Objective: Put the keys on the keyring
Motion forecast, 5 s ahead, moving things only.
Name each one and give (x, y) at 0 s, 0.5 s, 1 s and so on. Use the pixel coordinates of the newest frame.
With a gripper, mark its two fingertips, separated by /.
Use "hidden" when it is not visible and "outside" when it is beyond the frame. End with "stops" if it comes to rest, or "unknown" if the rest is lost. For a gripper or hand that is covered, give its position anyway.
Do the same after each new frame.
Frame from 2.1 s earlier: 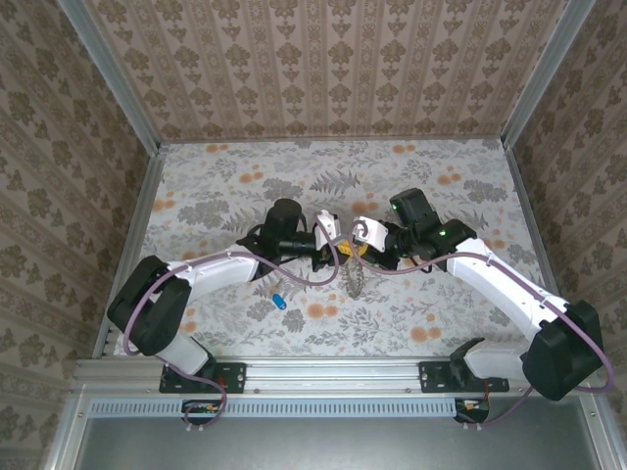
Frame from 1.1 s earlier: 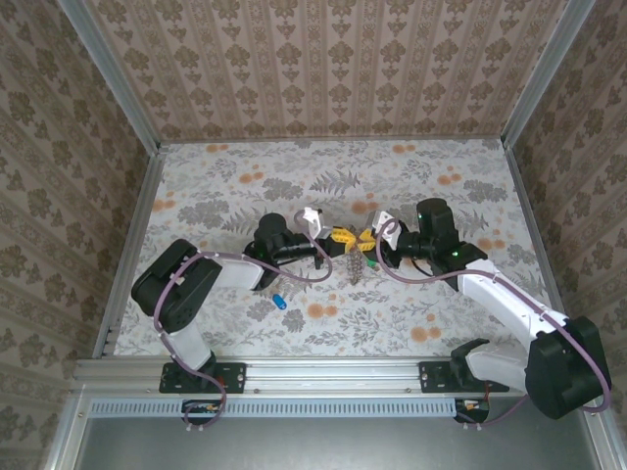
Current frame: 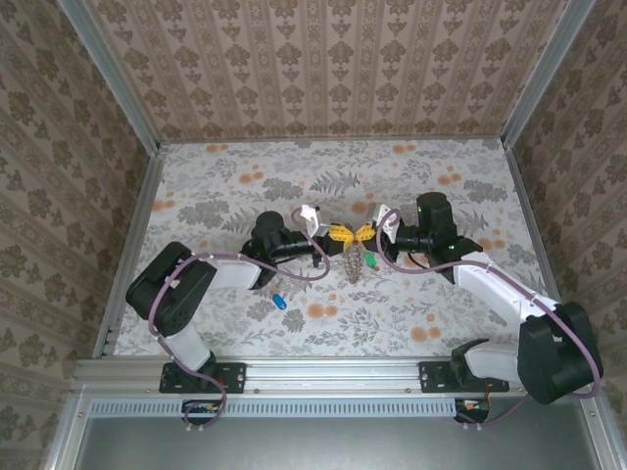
large metal keyring with small rings: (353, 257) (355, 263) (358, 270) (359, 271) (357, 271) (352, 268) (349, 262) (333, 262) (329, 268) stops
robot's left gripper: (352, 236)/(353, 238) (346, 239)/(348, 250) (351, 245)/(353, 256) (355, 249)/(356, 255) (357, 255)/(357, 255) (350, 253)/(350, 253) (346, 245)/(346, 245) (328, 246)/(328, 246) (324, 249)/(324, 249) stops
robot's right gripper: (356, 236)/(356, 235) (362, 242)/(362, 241) (361, 248)/(361, 248) (360, 250)/(361, 249) (363, 257)/(365, 248) (369, 251)/(372, 242) (369, 243)/(374, 234) (374, 245)/(382, 242) (368, 266)/(379, 262) stops

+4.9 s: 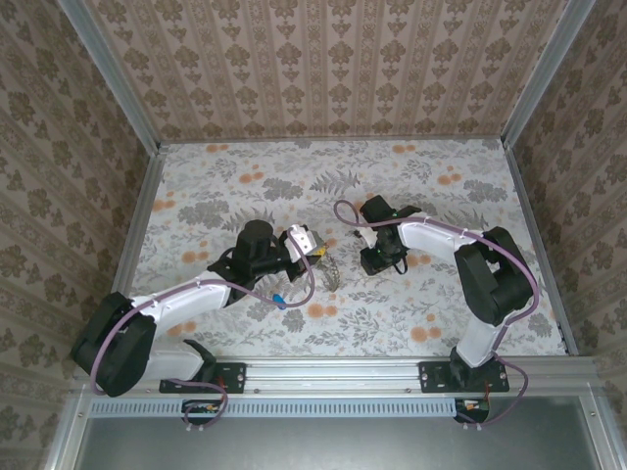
large metal keyring with small rings: (328, 267) (328, 267) (330, 267) (335, 266) (343, 266) (345, 266) (345, 265) (347, 261) stops
key with green tag: hidden hidden hidden (378, 245) (361, 249) (350, 253) (350, 248) (352, 244) (354, 242) (357, 247) (360, 253)
key with lilac tag: (328, 253) (328, 253) (330, 252) (337, 252) (347, 252) hidden hidden hidden hidden (357, 260) (358, 265)
robot's left gripper: (323, 249)/(323, 249) (324, 249)/(324, 249) (326, 249)/(326, 249) (334, 251)/(334, 251) (343, 251)/(343, 251) (345, 252)/(345, 252) (345, 250)/(345, 250) (346, 244)/(346, 244) (346, 240)/(346, 240) (349, 243)/(349, 243) (350, 245)/(350, 245)
robot's right gripper: (370, 269)/(379, 265) (372, 267)/(376, 265) (377, 264)/(378, 263) (378, 232)/(379, 232) (362, 246)/(362, 245) (346, 252)/(346, 252) (345, 245)/(345, 244) (351, 239)/(352, 238) (355, 233)/(355, 233) (362, 238)/(369, 233) (367, 237)/(373, 232)

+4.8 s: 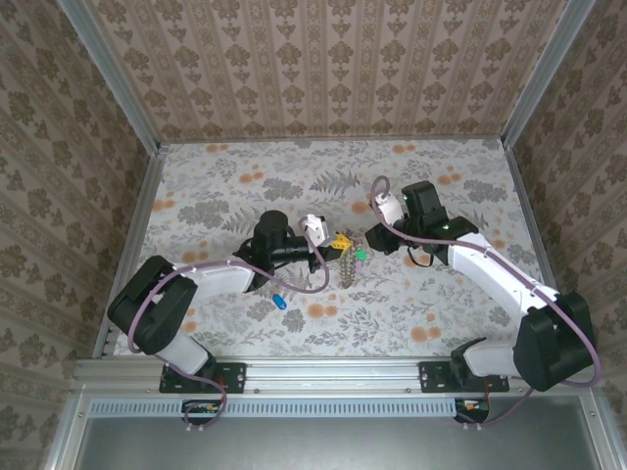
robot's right gripper: (366, 236)/(371, 233) (362, 240)/(366, 232) (356, 248)/(358, 242) (356, 250)/(357, 245) (360, 249)/(363, 239) (355, 244)/(357, 238) stops

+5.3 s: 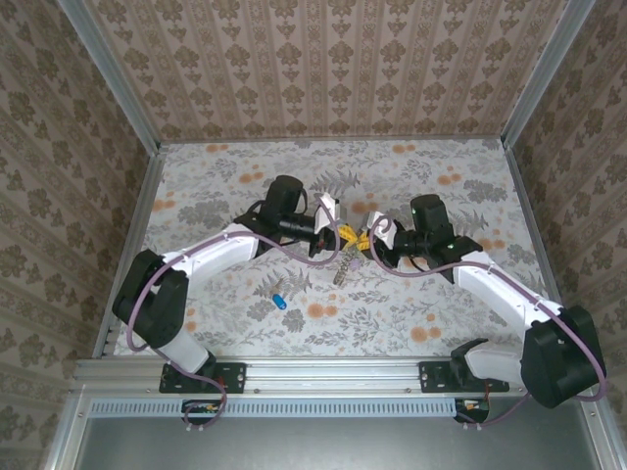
large metal keyring with small rings: (348, 257) (350, 254) (352, 252) (355, 252) (358, 253) stops
key with green tag: (356, 251) (358, 249) (361, 247) (365, 247) (368, 248) (366, 246) (367, 245) (369, 247) stops
key with lilac tag: (353, 261) (355, 259) (358, 257) (361, 257) (365, 258) stops
robot's right gripper: (357, 246)/(358, 242) (361, 241)/(364, 232) (362, 239)/(365, 229) (361, 242)/(365, 231) (367, 240)/(369, 231) (363, 236)/(364, 231) (363, 234)/(363, 233) (366, 236)/(366, 236) stops

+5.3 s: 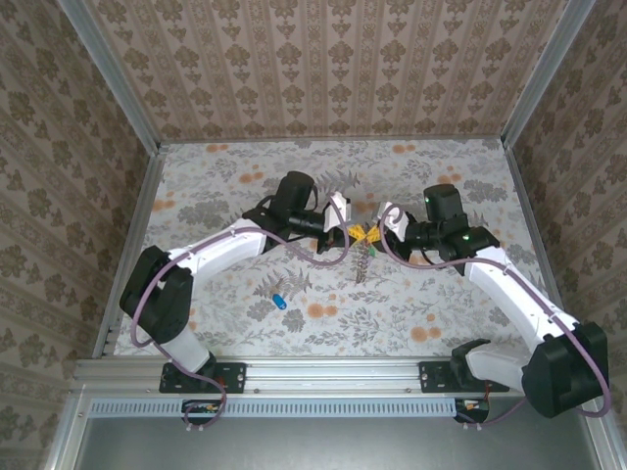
large metal keyring with small rings: (362, 255) (361, 251) (360, 247) (361, 248) (364, 249) (364, 250) (364, 250) (364, 252) (362, 253) (357, 249) (351, 239)
key with green tag: (371, 249) (370, 245) (368, 241) (369, 246) (371, 247) (372, 245) (372, 242) (372, 244) (371, 246) (367, 240) (360, 234)
key with lilac tag: (368, 259) (368, 256) (368, 253) (367, 259) (370, 259) (371, 256) (373, 254) (371, 255) (368, 257) (366, 252) (360, 246)
robot's left gripper: (364, 238)/(364, 238) (365, 233)/(365, 233) (364, 229)/(364, 230) (364, 237)/(364, 242) (365, 238)/(365, 238) (364, 234)/(364, 234) (364, 230)/(364, 230) (368, 234)/(368, 238) (366, 237)/(366, 237) (362, 230)/(362, 230) (364, 221)/(364, 221)
robot's right gripper: (367, 238)/(368, 236) (366, 234)/(367, 230) (367, 229)/(367, 229) (367, 237)/(367, 236) (368, 238)/(369, 235) (367, 233)/(369, 228) (369, 228)/(370, 228) (370, 234)/(370, 234) (370, 237)/(370, 236) (364, 231)/(366, 226) (363, 226)/(364, 221)

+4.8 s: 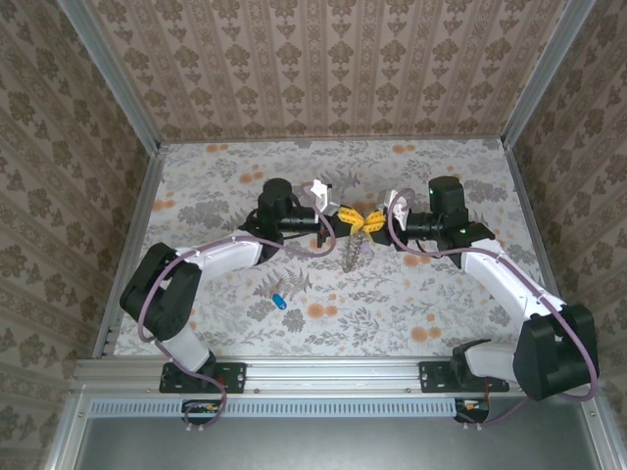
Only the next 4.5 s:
robot's left gripper: (363, 223)/(363, 223) (363, 223)/(363, 223) (364, 224)/(364, 224) (364, 224)/(364, 224) (359, 228)/(360, 236) (360, 229)/(361, 238) (361, 233)/(361, 233) (364, 227)/(364, 227) (363, 220)/(364, 227) (363, 229)/(363, 237)

